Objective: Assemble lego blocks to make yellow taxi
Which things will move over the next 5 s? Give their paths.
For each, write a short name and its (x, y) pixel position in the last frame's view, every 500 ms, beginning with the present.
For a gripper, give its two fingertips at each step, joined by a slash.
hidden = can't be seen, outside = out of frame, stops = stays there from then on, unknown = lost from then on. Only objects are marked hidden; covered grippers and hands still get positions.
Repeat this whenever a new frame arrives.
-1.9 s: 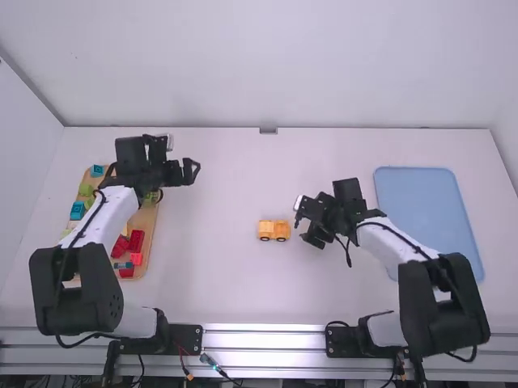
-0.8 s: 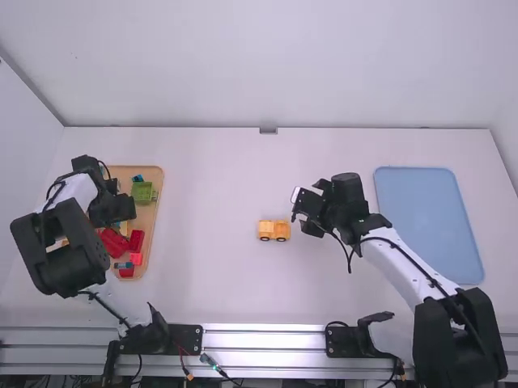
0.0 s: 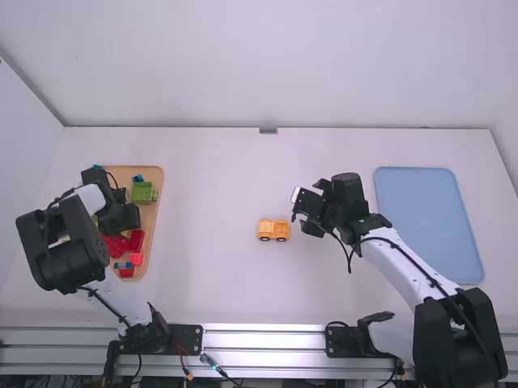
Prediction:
robot's left gripper: (121, 230)/(139, 225) (126, 229)/(138, 226) (126, 233)/(138, 230) (128, 231)/(136, 229) (125, 231)/(137, 228) (128, 230)/(139, 228) (130, 230)/(138, 229) (131, 230)/(137, 229) (127, 221)/(133, 219) (168, 187)/(175, 188) (228, 176)/(233, 180)
robot's right gripper: (301, 219)/(312, 187) (301, 219)/(313, 187) (301, 219)/(312, 187) (301, 219)/(312, 187) (301, 219)/(313, 187) (301, 219)/(313, 187) (301, 219)/(313, 187) (301, 218)/(312, 186) (293, 192)/(314, 164) (287, 171)/(310, 151) (278, 175)/(292, 159)

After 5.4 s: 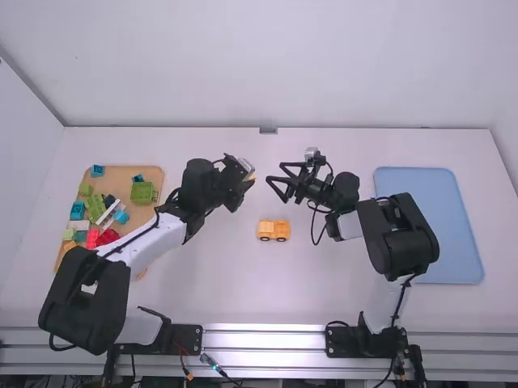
robot's left gripper: (248, 176)/(253, 181) (255, 176)/(260, 181) (243, 177)/(249, 181) (163, 187)/(170, 187) (138, 209)/(145, 207) (138, 220)/(144, 219) (127, 220)/(134, 218) (132, 223)/(138, 221) (124, 226)/(140, 219) (130, 230)/(140, 225) (132, 227)/(138, 223)
robot's right gripper: (268, 178)/(281, 164) (263, 180)/(275, 167) (262, 180)/(275, 166) (275, 177)/(291, 165) (273, 184)/(294, 174) (274, 174)/(297, 157) stops

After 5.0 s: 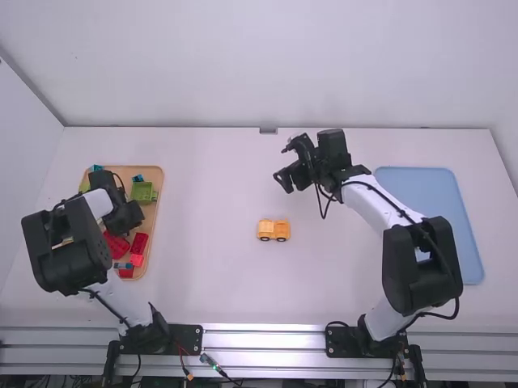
robot's left gripper: (132, 227)/(138, 223) (131, 228)/(138, 224) (131, 229)/(140, 225) (133, 228)/(138, 226) (134, 227)/(138, 225) (131, 229)/(141, 223) (130, 223)/(139, 220) (132, 224)/(138, 222) (130, 223)/(136, 221) (170, 178)/(176, 179) (223, 171)/(228, 175)
robot's right gripper: (275, 176)/(298, 159) (275, 176)/(298, 159) (275, 176)/(298, 159) (275, 176)/(299, 159) (276, 175)/(299, 159) (276, 175)/(299, 159) (276, 176)/(299, 160) (276, 176)/(299, 160) (274, 168)/(298, 153) (258, 159)/(276, 142) (257, 175)/(263, 162)

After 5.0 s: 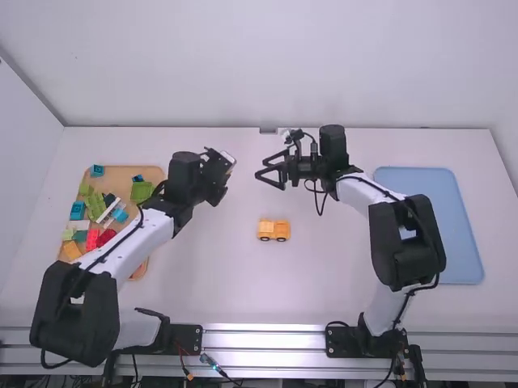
small yellow lego brick: (227, 169) hidden hidden hidden hidden hidden (258, 171) (265, 176) (260, 182) stops
robot's left gripper: (223, 171)/(228, 175) (242, 170)/(246, 176) (248, 173)/(252, 179) (248, 174)/(252, 180) (250, 173)/(254, 179) (247, 169)/(253, 177) (244, 169)/(264, 197) (231, 160)/(245, 189) (240, 169)/(248, 193) (240, 173)/(248, 197) (245, 172)/(255, 198)
robot's right gripper: (257, 175)/(263, 162) (256, 178)/(260, 166) (248, 183)/(252, 171) (248, 179)/(252, 170) (249, 177)/(251, 172) (249, 175)/(251, 172) (252, 173)/(254, 168) (268, 176)/(269, 171) (261, 184)/(261, 176) (261, 185)/(260, 177) (258, 187)/(257, 179)

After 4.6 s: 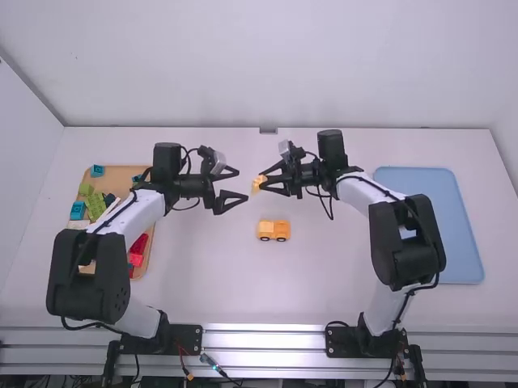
small yellow lego brick: (259, 184) (257, 185) (256, 187) (255, 189) (254, 191) (254, 190) (255, 190) (264, 192) (284, 197) (302, 212) (310, 226)
robot's left gripper: (240, 173)/(248, 198) (246, 170)/(256, 198) (244, 171)/(249, 198) (252, 179)/(254, 206) (253, 182)/(254, 203) (253, 188)/(253, 198) (253, 189)/(254, 197) (257, 187)/(258, 194) (279, 196)/(280, 204) (299, 209)/(300, 218) (312, 228)/(312, 236)
robot's right gripper: (261, 185)/(260, 177) (257, 187)/(257, 179) (258, 189)/(257, 181) (256, 191)/(256, 183) (255, 193)/(255, 185) (255, 193)/(254, 185) (256, 196)/(254, 182) (268, 192)/(276, 170) (316, 174)/(345, 160) (341, 195)/(378, 186) (344, 201)/(382, 192)

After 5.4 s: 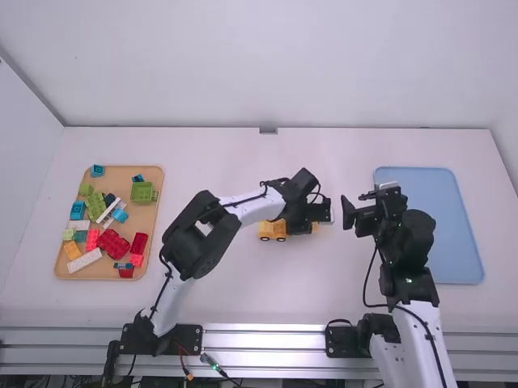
robot's left gripper: (308, 223)/(309, 230) (307, 212)/(309, 241) (301, 193)/(305, 222) (256, 175)/(263, 203) (228, 168)/(247, 190) (218, 169)/(241, 186) stops
robot's right gripper: (342, 196)/(380, 188) (341, 197)/(378, 188) (341, 197)/(377, 187) (317, 204)/(343, 181) (308, 224)/(318, 195) (312, 236)/(312, 206) (309, 242)/(309, 216) (307, 235)/(307, 222) (309, 238)/(310, 221) (309, 239)/(309, 224) (307, 240)/(309, 226)

